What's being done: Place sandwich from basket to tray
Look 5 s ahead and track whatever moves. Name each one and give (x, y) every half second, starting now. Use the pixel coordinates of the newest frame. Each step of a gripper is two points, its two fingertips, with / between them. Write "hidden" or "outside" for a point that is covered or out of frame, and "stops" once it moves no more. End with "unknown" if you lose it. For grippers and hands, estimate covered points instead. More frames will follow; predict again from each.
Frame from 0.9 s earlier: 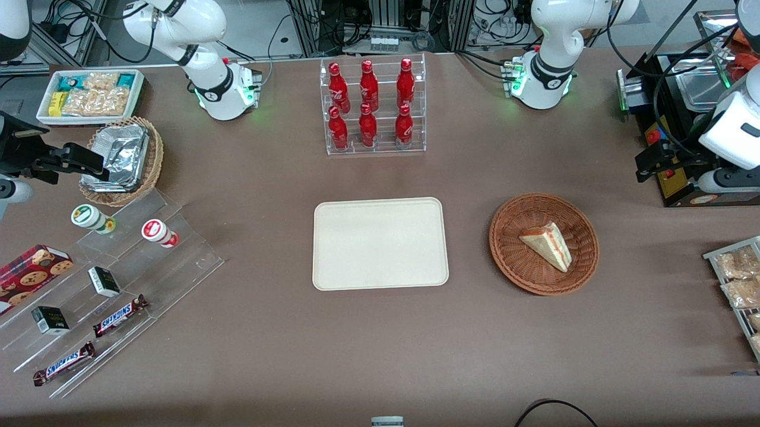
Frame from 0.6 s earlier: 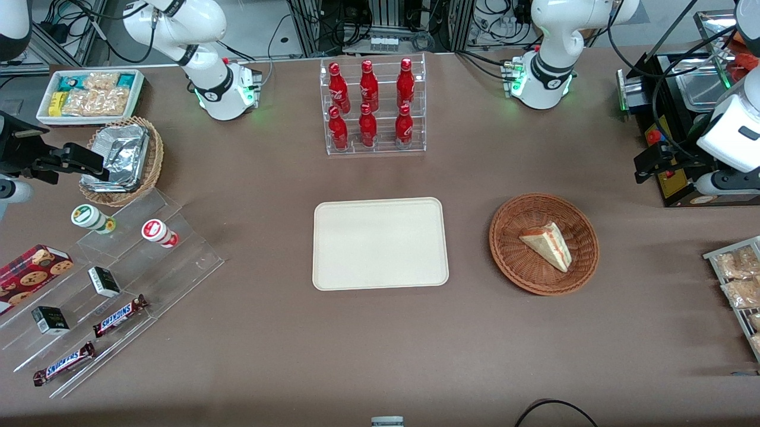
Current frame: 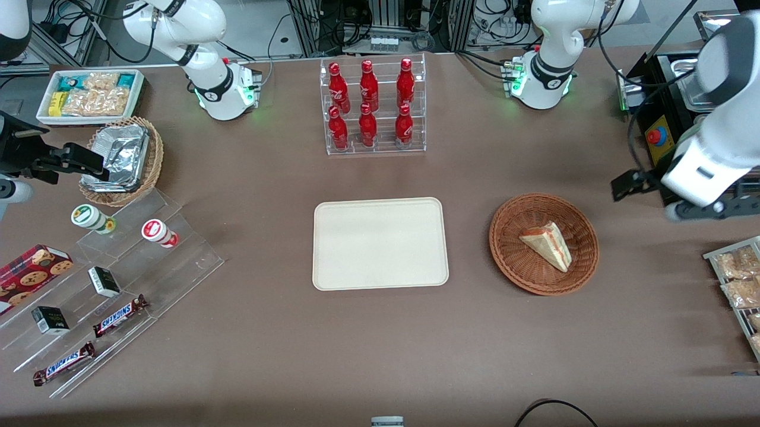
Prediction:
triangular sandwich: (549, 246) (549, 246) (549, 246) (549, 246) (549, 246) (555, 246) (514, 234) (431, 229) (379, 234) stops
gripper: (616, 198)/(661, 194) (570, 234)/(599, 215) (547, 239)/(567, 216) (537, 245)/(557, 223) (538, 242)/(550, 230) (550, 236)/(555, 231) (506, 214)/(512, 211) (423, 207)/(429, 206) (374, 215)/(379, 215) stops

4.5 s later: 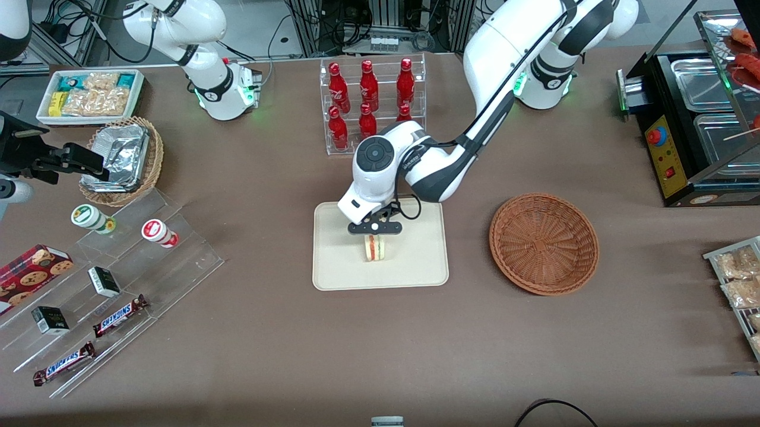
gripper: (371, 220)/(376, 220) (372, 216)/(377, 216) (362, 217)/(383, 217) (367, 216)/(403, 212) (443, 232)/(481, 217) (549, 226)/(591, 211) (617, 209)/(664, 199) (644, 193)/(694, 189) (640, 190)/(691, 188) (651, 167)/(703, 166) (652, 169)/(703, 167)

